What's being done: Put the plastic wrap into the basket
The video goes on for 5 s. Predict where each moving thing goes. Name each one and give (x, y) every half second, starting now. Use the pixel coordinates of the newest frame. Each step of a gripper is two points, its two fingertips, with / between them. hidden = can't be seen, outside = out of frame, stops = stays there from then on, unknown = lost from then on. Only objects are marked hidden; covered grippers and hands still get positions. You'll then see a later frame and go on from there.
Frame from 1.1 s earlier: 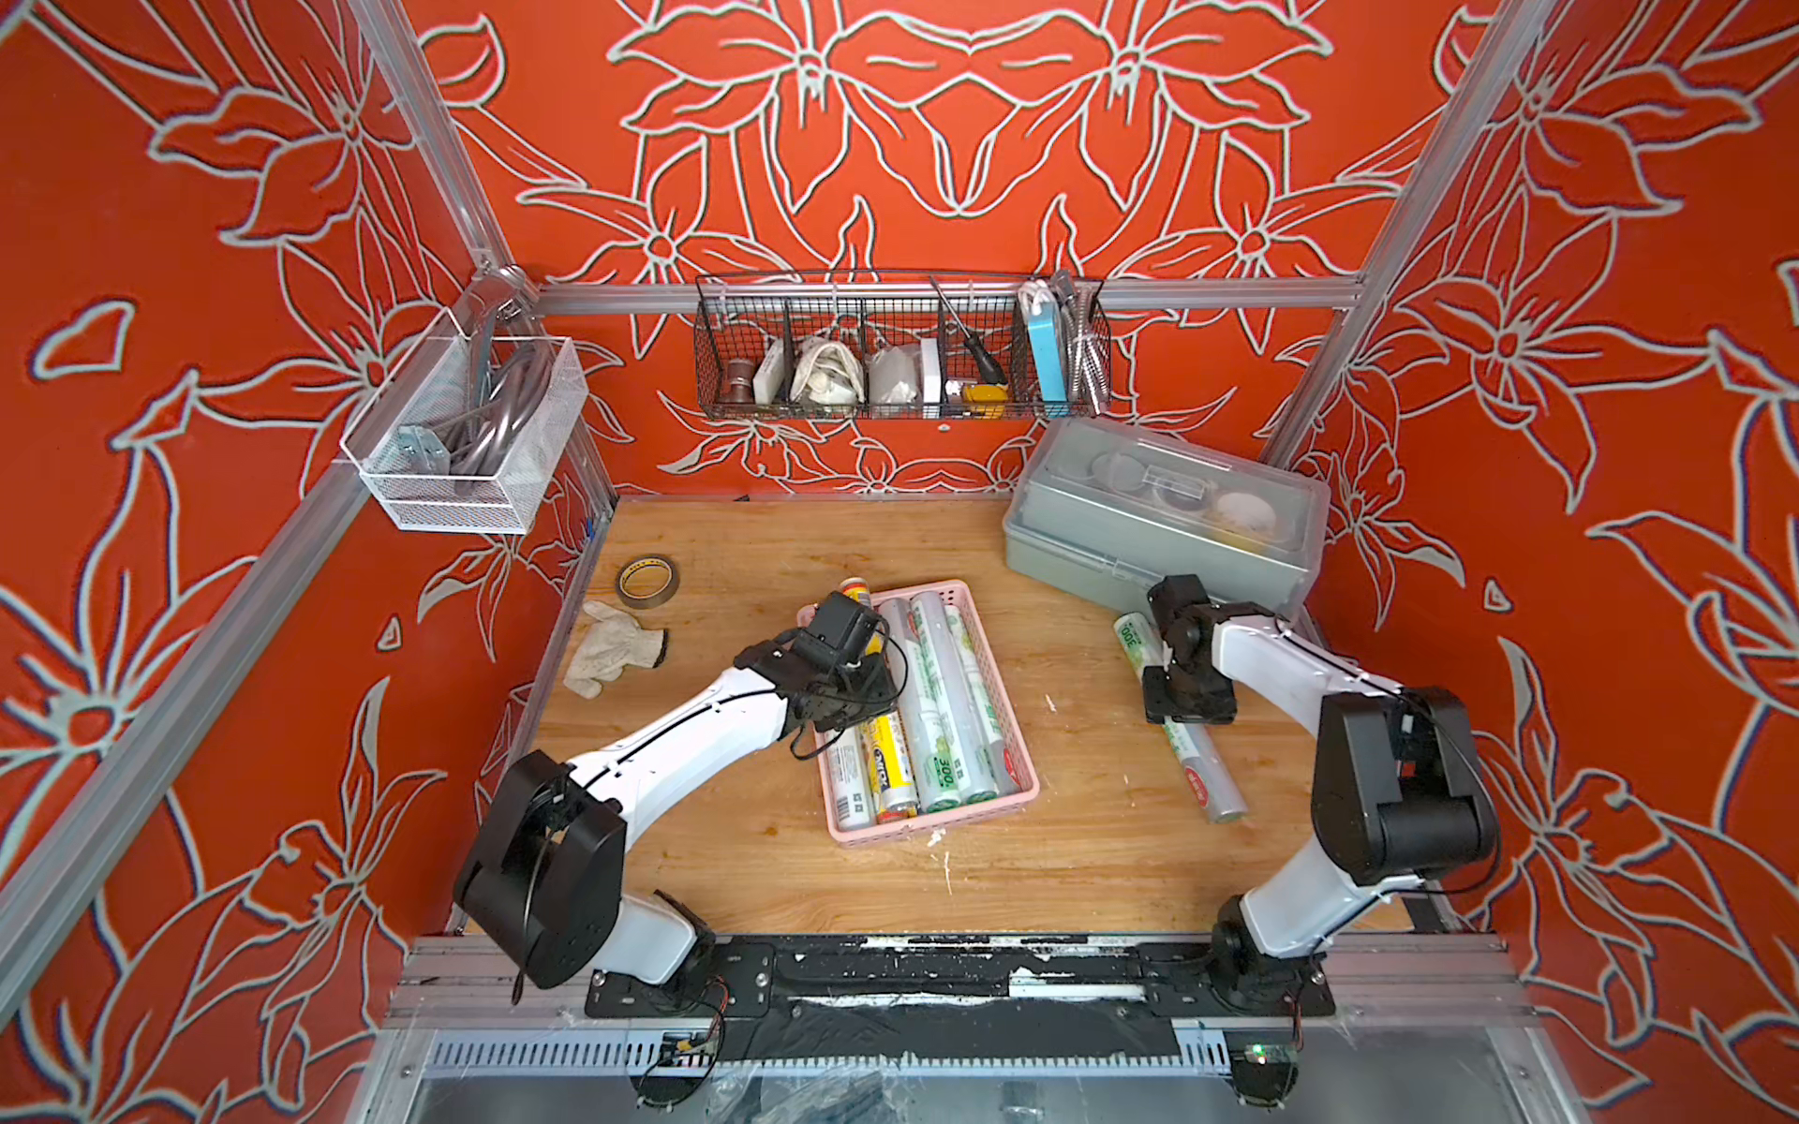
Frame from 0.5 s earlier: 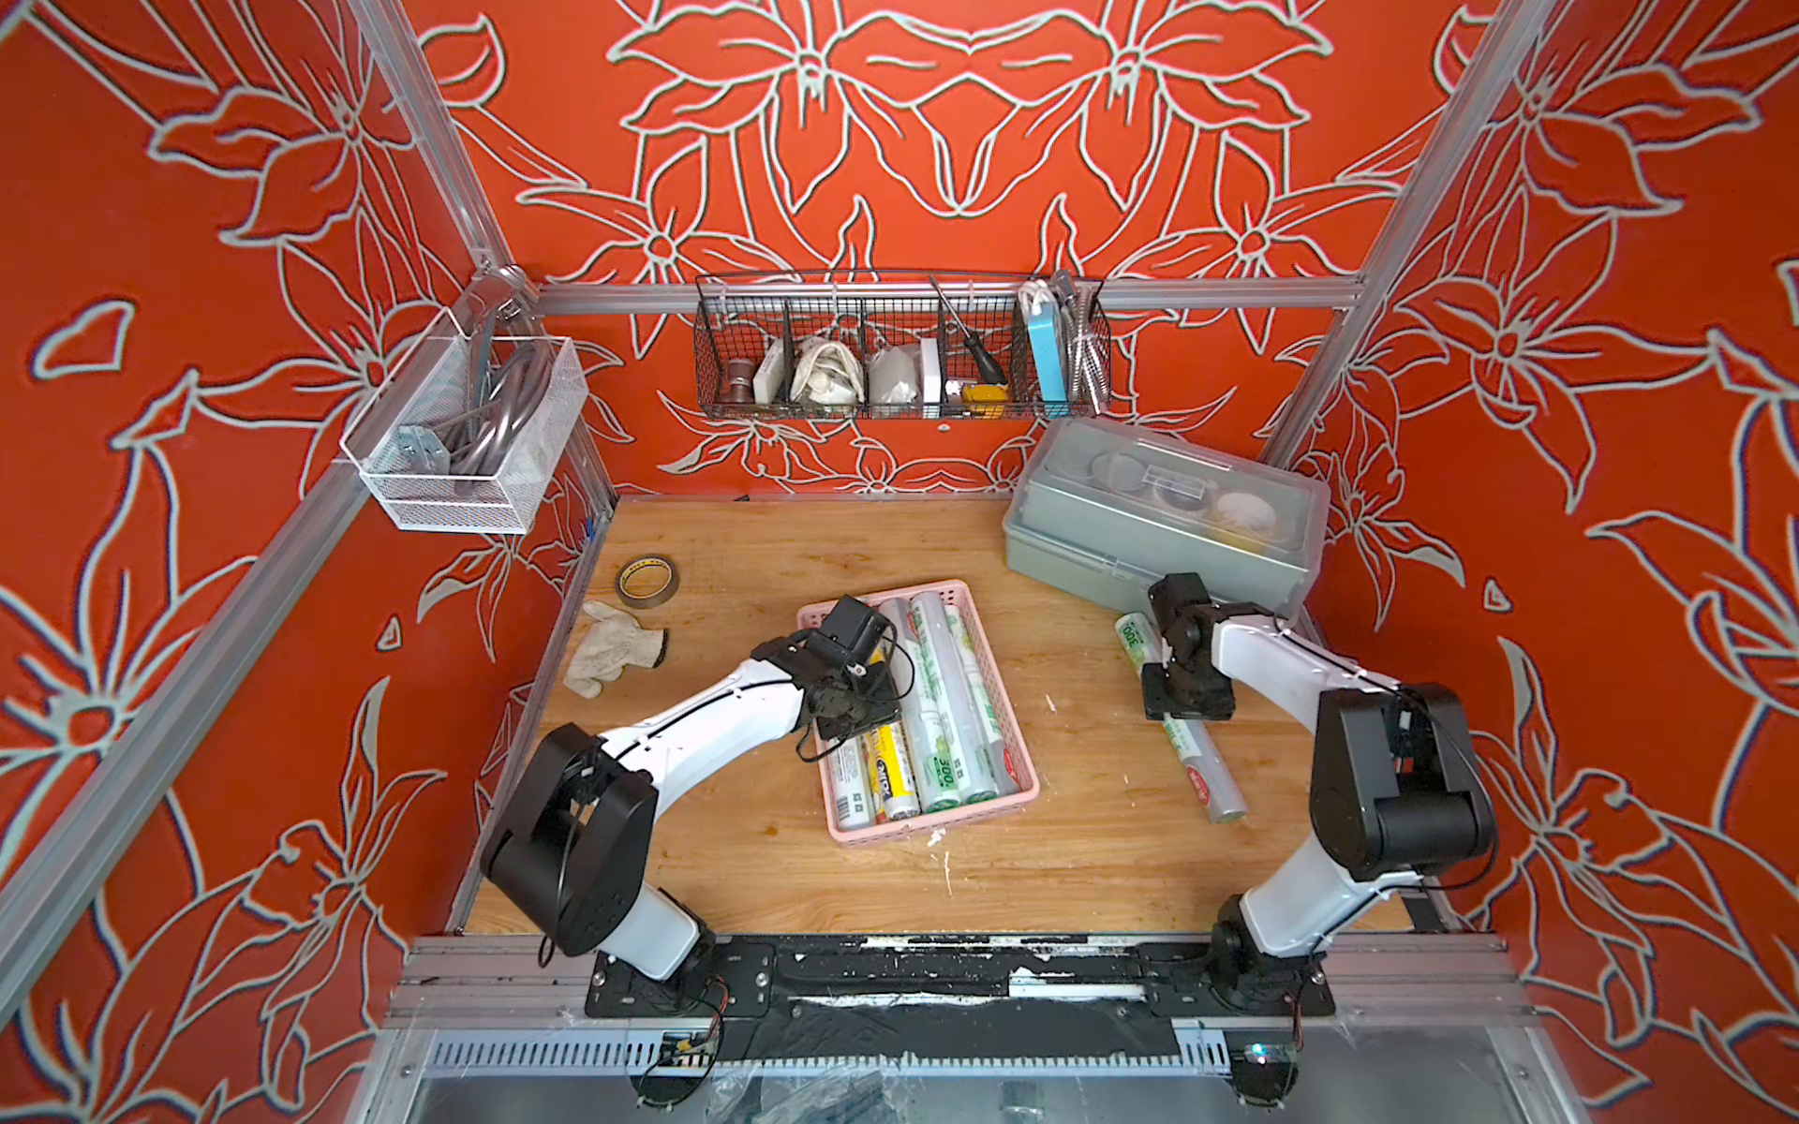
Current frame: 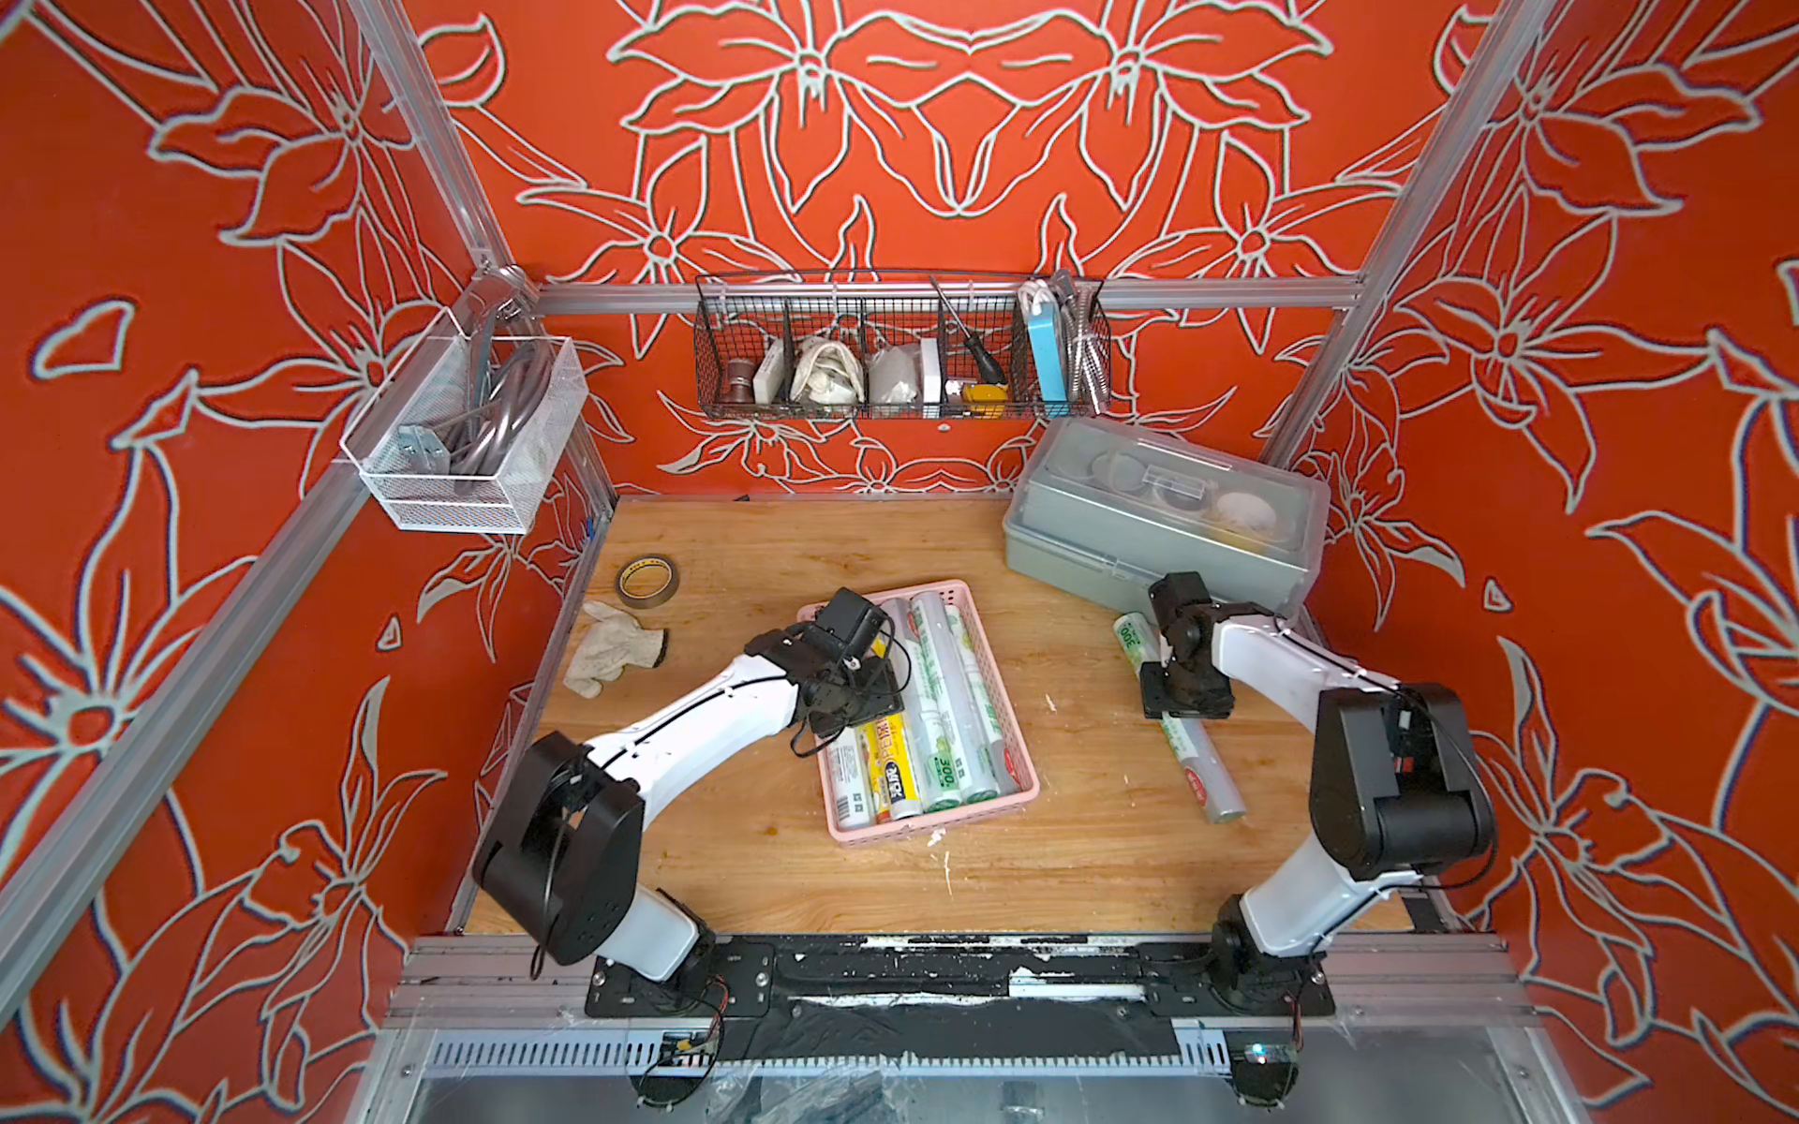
green and white plastic wrap roll: (1178, 717) (1169, 714) (1164, 714) (1142, 708) (1070, 681) (963, 666) (862, 708) (847, 716) stops
robot's left gripper: (851, 715)/(897, 698) (794, 676)/(845, 662) (771, 679)/(824, 665) (765, 678)/(818, 664) (759, 679)/(812, 665) (751, 683)/(804, 668) (740, 689)/(794, 674) (735, 693)/(788, 678) (731, 692)/(784, 677) (730, 692)/(784, 677) (708, 662)/(777, 646)
robot's right gripper: (1155, 711)/(1197, 711) (1148, 711)/(1185, 710) (1139, 713)/(1180, 712) (1136, 713)/(1169, 712) (1048, 672)/(1081, 674) (927, 652)/(958, 656) (833, 697)/(867, 695) (840, 707)/(874, 705) (831, 715)/(866, 713) (839, 704)/(881, 697) (923, 630)/(980, 617)

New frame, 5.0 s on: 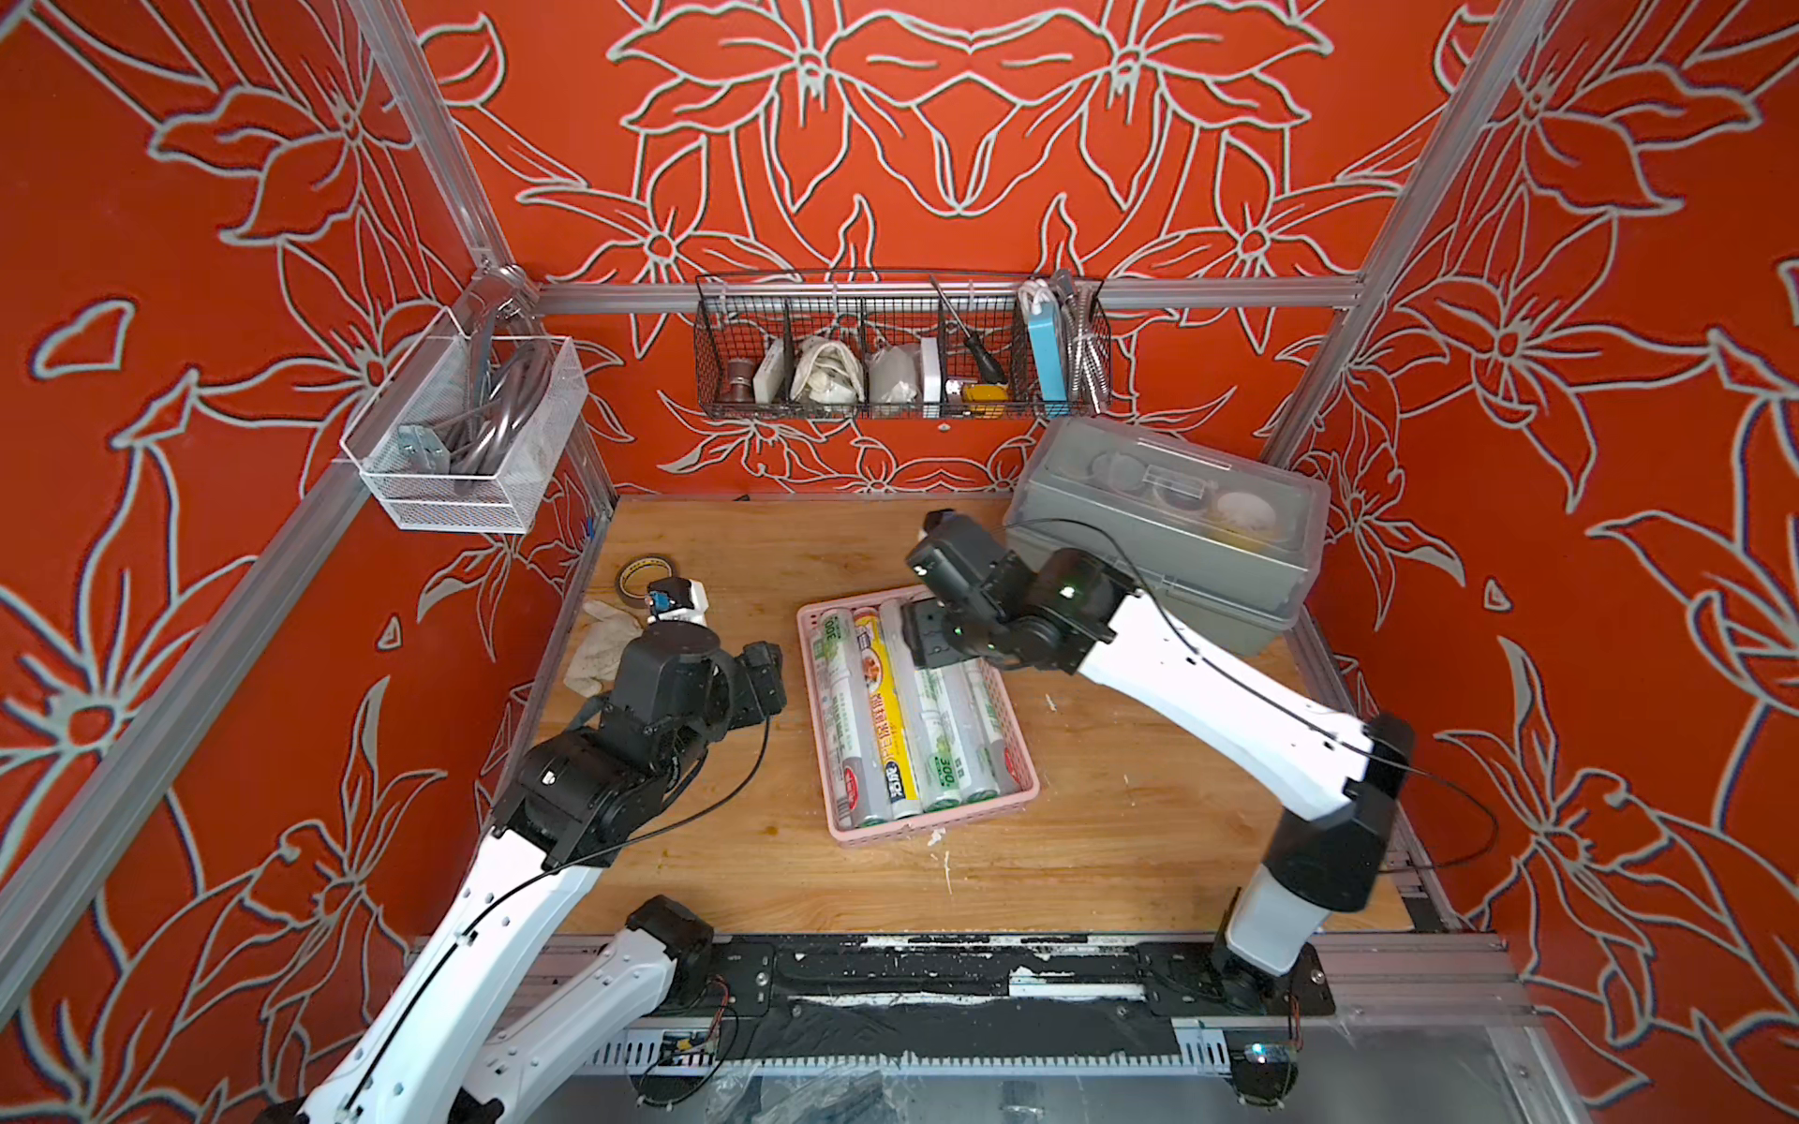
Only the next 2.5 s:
robot's left gripper: (712, 667)/(778, 652) (672, 651)/(747, 627) (638, 695)/(707, 667) (655, 688)/(721, 666) (676, 689)/(742, 675) (684, 668)/(750, 657)
robot's right gripper: (910, 633)/(964, 620) (1075, 670)/(1151, 652) (1166, 671)/(1243, 675) (1157, 662)/(1229, 665) stops

